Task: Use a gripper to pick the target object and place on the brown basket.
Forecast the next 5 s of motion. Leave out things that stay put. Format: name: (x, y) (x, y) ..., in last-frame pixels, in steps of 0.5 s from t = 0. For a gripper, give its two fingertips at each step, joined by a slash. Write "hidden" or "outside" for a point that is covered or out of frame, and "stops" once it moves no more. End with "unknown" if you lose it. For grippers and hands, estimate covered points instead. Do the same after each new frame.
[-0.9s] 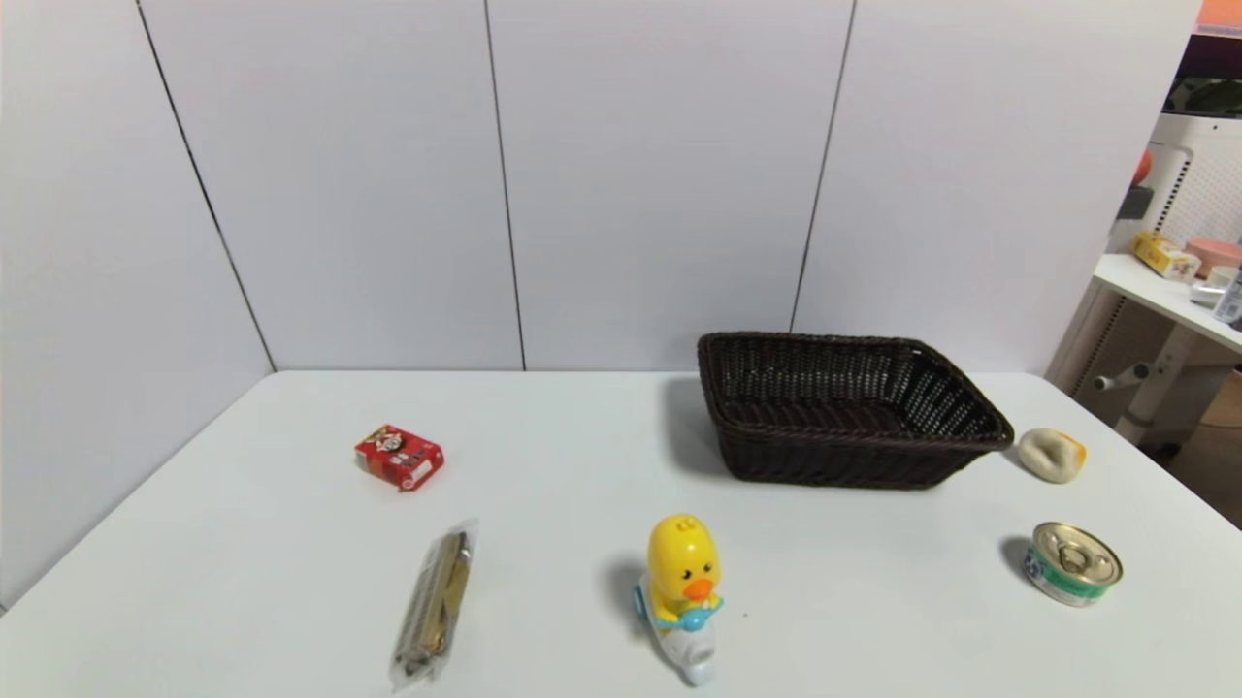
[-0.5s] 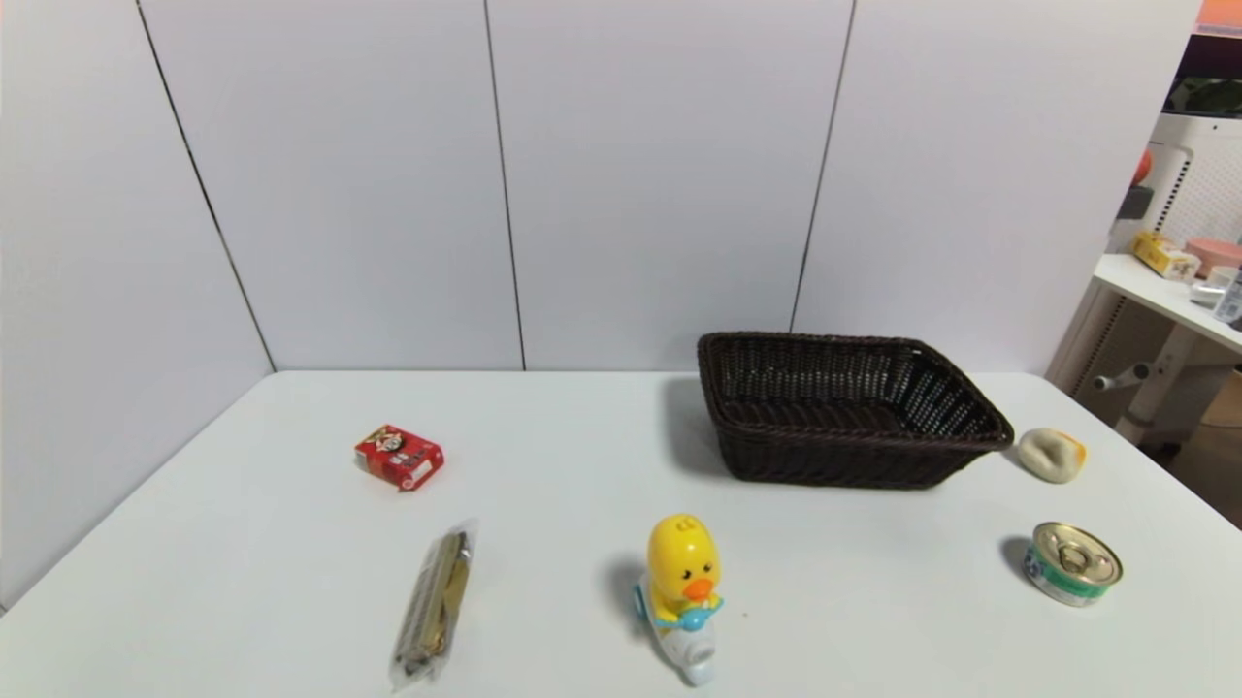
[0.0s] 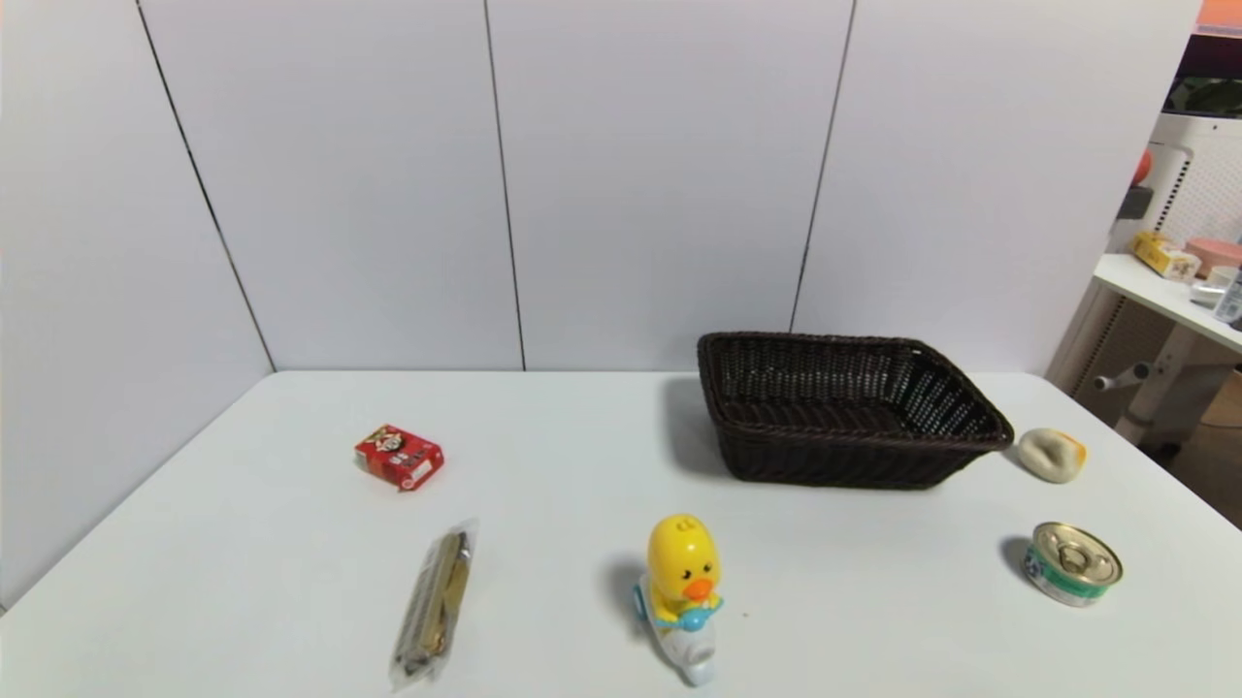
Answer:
black robot gripper: outside (1054, 603)/(1071, 696) (932, 591)/(927, 696) (815, 542)/(792, 679) (765, 530)/(737, 658) (739, 528)/(707, 649) (725, 530)/(691, 647) (711, 531)/(675, 646) (699, 541)/(660, 658) (679, 527)/(636, 636) (663, 513)/(622, 604)

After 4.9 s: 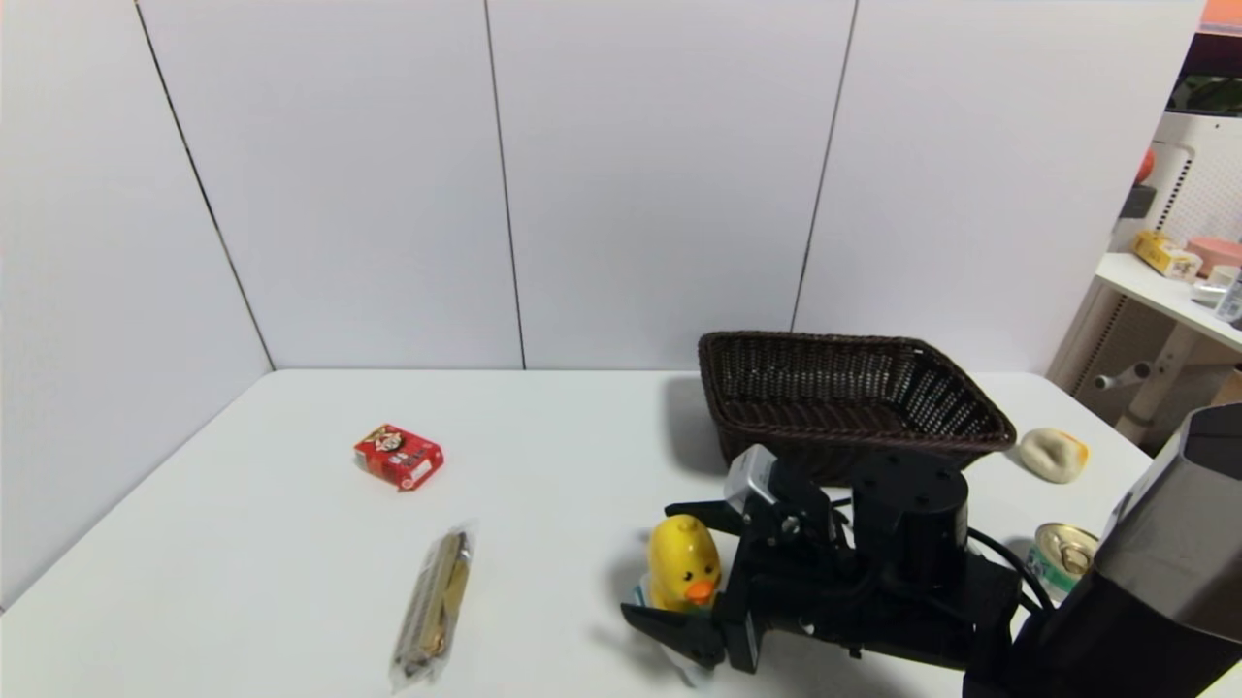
yellow toy duck on a scooter: (679, 595) (681, 590) (656, 576) (659, 533) (732, 378) (809, 322) (817, 360) (802, 395) stops
black robot gripper: (664, 510)/(621, 609) (662, 521)/(625, 592) (652, 539)/(637, 578) (656, 503)/(644, 535) (724, 363)/(717, 378) (796, 316)/(792, 323) (842, 320)/(836, 334) (875, 319)/(872, 334) (1016, 435)/(1018, 444) outside outside

